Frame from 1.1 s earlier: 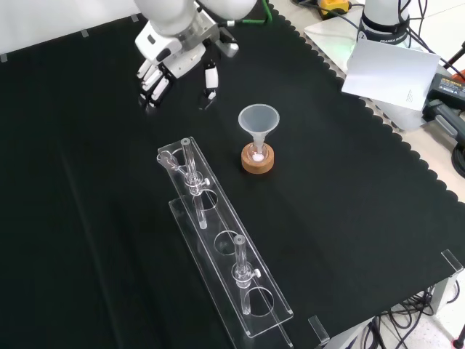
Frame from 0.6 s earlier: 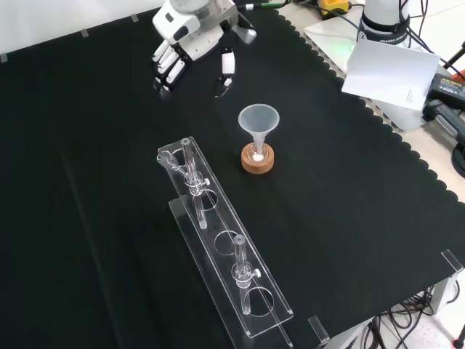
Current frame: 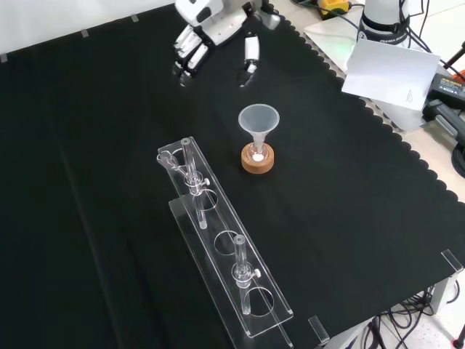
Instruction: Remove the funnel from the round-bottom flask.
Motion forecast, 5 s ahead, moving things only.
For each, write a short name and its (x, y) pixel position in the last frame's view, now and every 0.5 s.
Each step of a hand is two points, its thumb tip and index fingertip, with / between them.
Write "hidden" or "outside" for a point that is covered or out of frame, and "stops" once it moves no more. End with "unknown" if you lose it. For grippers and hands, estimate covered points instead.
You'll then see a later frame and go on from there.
translucent plastic funnel: (259, 124) (259, 124) (259, 124) (259, 124) (259, 124) (259, 124) (259, 124) (260, 123) (261, 115) (264, 111) (266, 107)
white five-fingered robot hand: (243, 85)/(185, 84) (267, 95)/(206, 97) (291, 105)/(228, 111) (289, 118)/(225, 124) (288, 126)/(225, 132) (288, 129)/(227, 136) (287, 131)/(229, 139) (282, 131)/(234, 137) (278, 128)/(239, 129) (280, 124)/(242, 125) (282, 120)/(244, 121)

